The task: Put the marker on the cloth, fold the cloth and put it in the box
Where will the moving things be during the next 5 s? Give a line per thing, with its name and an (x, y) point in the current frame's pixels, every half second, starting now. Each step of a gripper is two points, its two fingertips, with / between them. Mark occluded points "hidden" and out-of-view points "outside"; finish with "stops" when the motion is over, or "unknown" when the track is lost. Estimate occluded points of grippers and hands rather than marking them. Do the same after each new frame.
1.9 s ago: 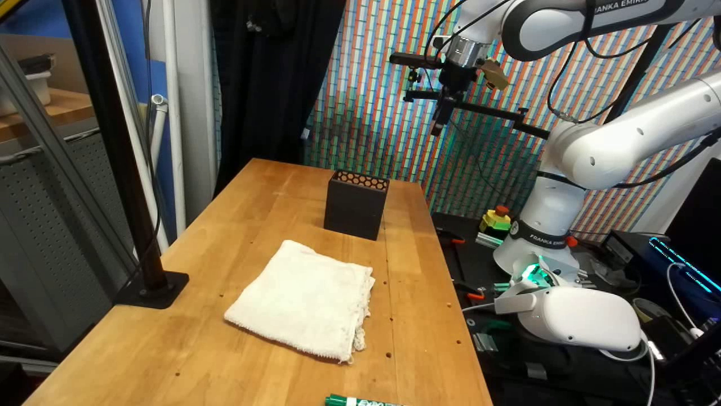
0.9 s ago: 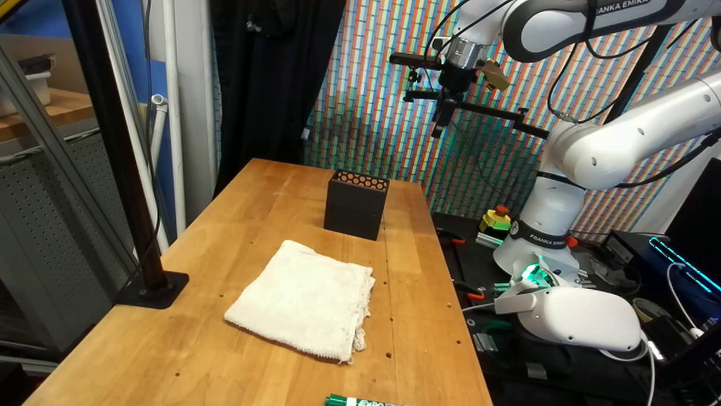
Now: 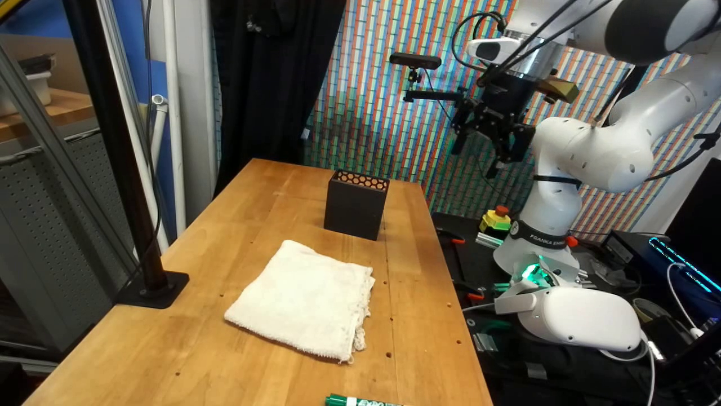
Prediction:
gripper: (454, 153)/(485, 176) (503, 216)/(563, 243) (514, 296)/(584, 323) (511, 300)/(580, 326) (533, 332)/(612, 365) (511, 348)/(594, 403) (448, 299)/(511, 361) (490, 372)/outside outside (349, 375)/outside (340, 346)/outside

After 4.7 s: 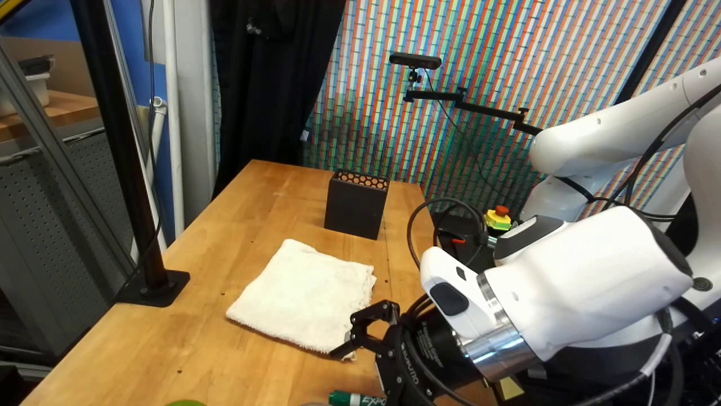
green Expo marker: (374, 403) (374, 403) (374, 403) (374, 403) (374, 403) (374, 403) (374, 405) hidden hidden hidden (327, 256)
gripper: (335, 358)/outside (364, 344)/outside (419, 375)/outside (435, 403)/outside (394, 401)/outside (370, 388)/outside (363, 402)/outside outside outside (347, 313)/(351, 329) (324, 254)/(324, 264)

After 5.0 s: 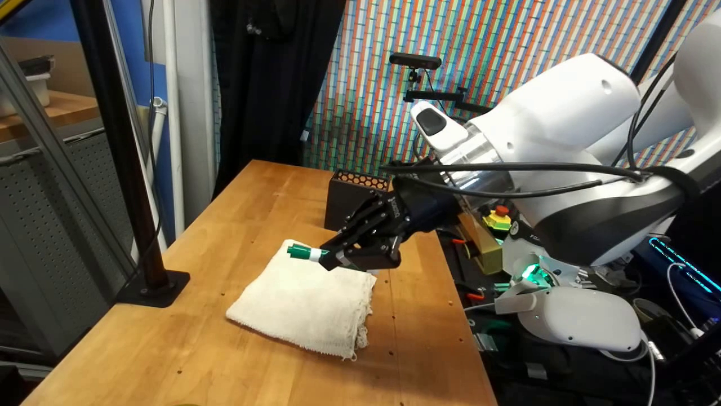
green Expo marker: (327, 256) (323, 262) (313, 271) (306, 274) (319, 295) (323, 302) stops
gripper: (324, 254)/(324, 264) (322, 260)/(321, 270) (308, 269)/(307, 278) (301, 267)/(299, 276) (321, 299)/(320, 318) (319, 274)/(316, 313) (315, 257)/(316, 302) (317, 249)/(319, 293) (379, 310)/(406, 367) (408, 348)/outside (385, 345)/outside

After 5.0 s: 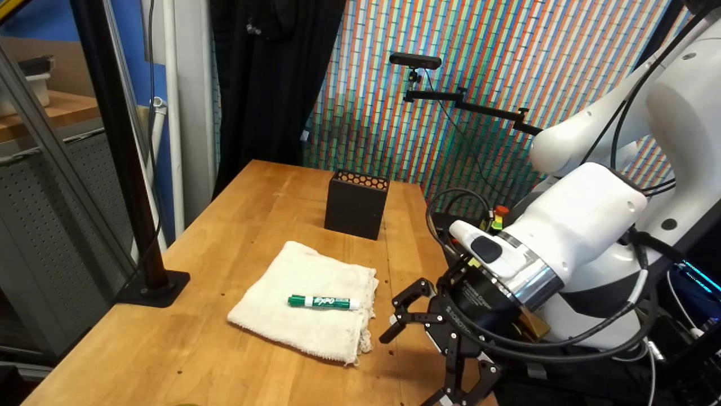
white cloth: (309, 303) (309, 303) (309, 303) (309, 303) (309, 303) (309, 303) (308, 303) (304, 297) (293, 289) (288, 288) (287, 285)
gripper: (385, 345)/outside (392, 351)/outside (380, 351)/outside (351, 337)/(374, 400) (323, 313)/(333, 370) (323, 315)/(332, 369) (326, 340)/(331, 368) (325, 343)/(325, 347) (293, 300)/(293, 304) (276, 263)/(275, 267) (285, 259)/(284, 263)

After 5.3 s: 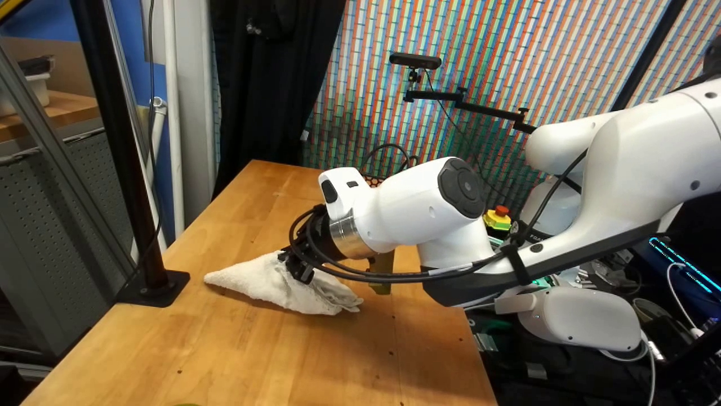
white cloth: (286, 283) (288, 273) (292, 262) (295, 255) (301, 244) (308, 232) (317, 230) stops
gripper: (285, 254)/(284, 257) (288, 249)/(287, 253) (299, 233)/(297, 236) (294, 233)/(292, 237) (293, 199)/(290, 202) (309, 195)/(307, 197) (336, 190)/(335, 192) (337, 203)/(335, 206) (338, 216)/(336, 221) (326, 180)/(312, 206) (310, 146)/(286, 184)

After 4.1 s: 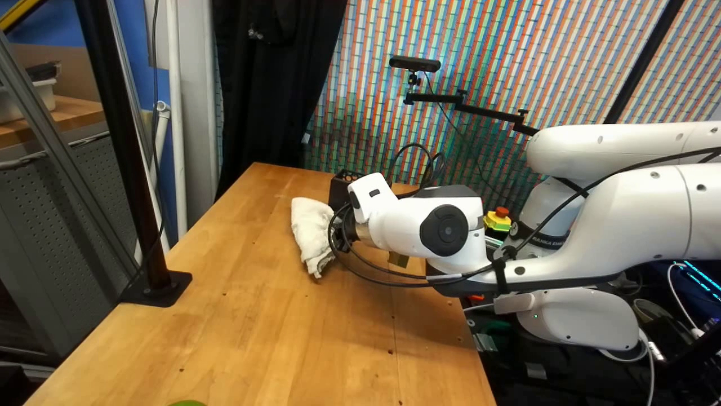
white cloth: (319, 233) (319, 234) (320, 234) (320, 235) (320, 235) (320, 235) (319, 235) (317, 235) (310, 237) (309, 257) (325, 309)
gripper: (337, 213)/(333, 224) (321, 162)/(302, 194) (308, 149)/(284, 188) (306, 168)/(283, 209) (312, 174)/(291, 213) (325, 182)/(305, 218) (337, 185)/(319, 218) (339, 208)/(321, 239) (326, 221)/(308, 250) (323, 242)/(307, 273) (342, 292)/(337, 338)

